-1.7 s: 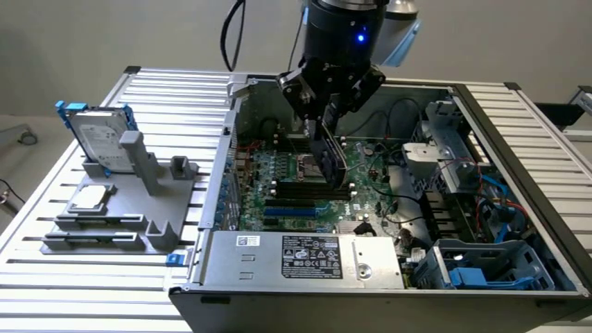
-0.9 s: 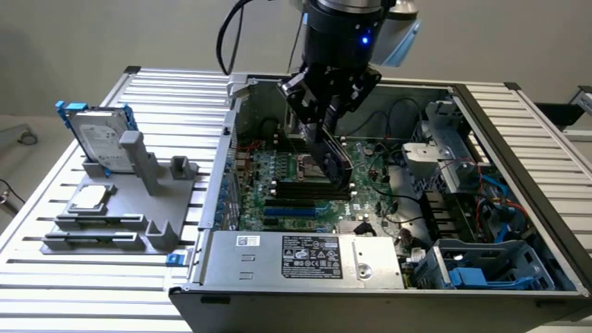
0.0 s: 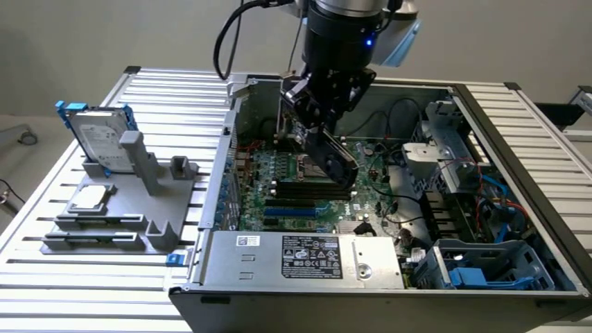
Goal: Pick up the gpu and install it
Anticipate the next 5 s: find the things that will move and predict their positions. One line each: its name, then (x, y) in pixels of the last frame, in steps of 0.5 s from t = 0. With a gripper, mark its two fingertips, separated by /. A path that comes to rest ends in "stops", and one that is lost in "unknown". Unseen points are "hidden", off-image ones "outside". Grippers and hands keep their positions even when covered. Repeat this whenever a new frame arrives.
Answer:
black graphics card: (320, 148) (319, 149) (319, 149) (318, 150) (317, 151) (317, 152) (317, 153) (317, 155) (316, 157) stops
gripper: (323, 136)/(314, 140) (322, 137)/(314, 142) (321, 138)/(314, 144) (321, 139)/(314, 145) (320, 141)/(315, 147) (320, 142)/(315, 149) (319, 144)/(316, 152) (318, 146)/(316, 154) (318, 148)/(317, 155) stops

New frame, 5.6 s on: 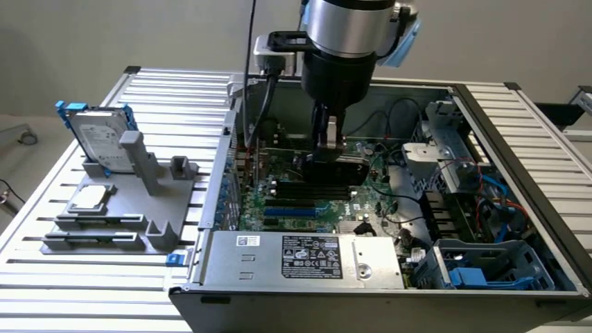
black graphics card: (314, 166) (311, 171) (307, 176) (302, 180) (299, 183) (296, 186) (294, 188) (293, 190) stops
gripper: (316, 157)/(317, 166) (314, 162)/(314, 171) (306, 166)/(306, 175) (303, 170)/(303, 179) (300, 174)/(300, 183) (298, 177)/(298, 186) (296, 180)/(296, 189) stops

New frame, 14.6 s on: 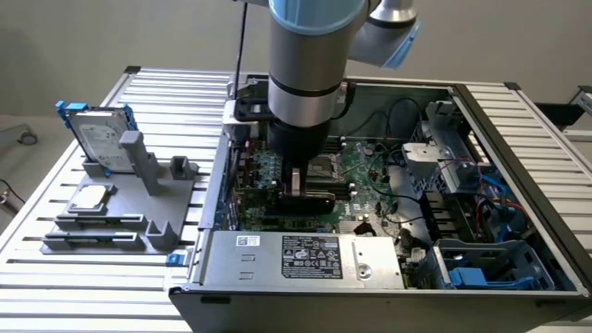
gripper: (289, 186)/(290, 203) (289, 180)/(290, 196) (290, 178)/(291, 195) (291, 177)/(292, 193) (292, 174)/(292, 189) (292, 179)/(292, 184) (292, 181)/(292, 182) (292, 181)/(292, 182) (292, 181)/(292, 182) (290, 182)/(290, 183) (289, 185)/(289, 185)

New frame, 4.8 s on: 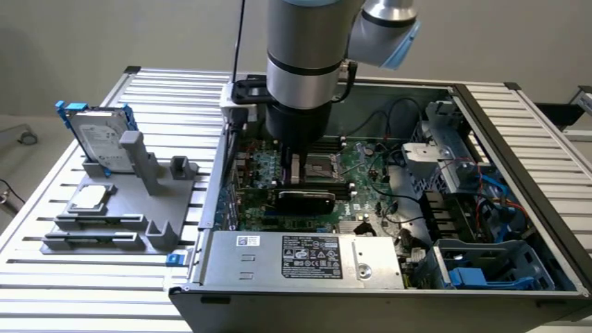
gripper: (289, 184)/(289, 184) (288, 185)/(288, 185) (288, 185)/(288, 186) (287, 186)/(287, 186) (287, 186)/(287, 186) (287, 187)/(287, 187) (287, 186)/(287, 187) (287, 181)/(287, 182) (285, 181)/(285, 181) (279, 181)/(279, 181) (273, 181)/(273, 181)

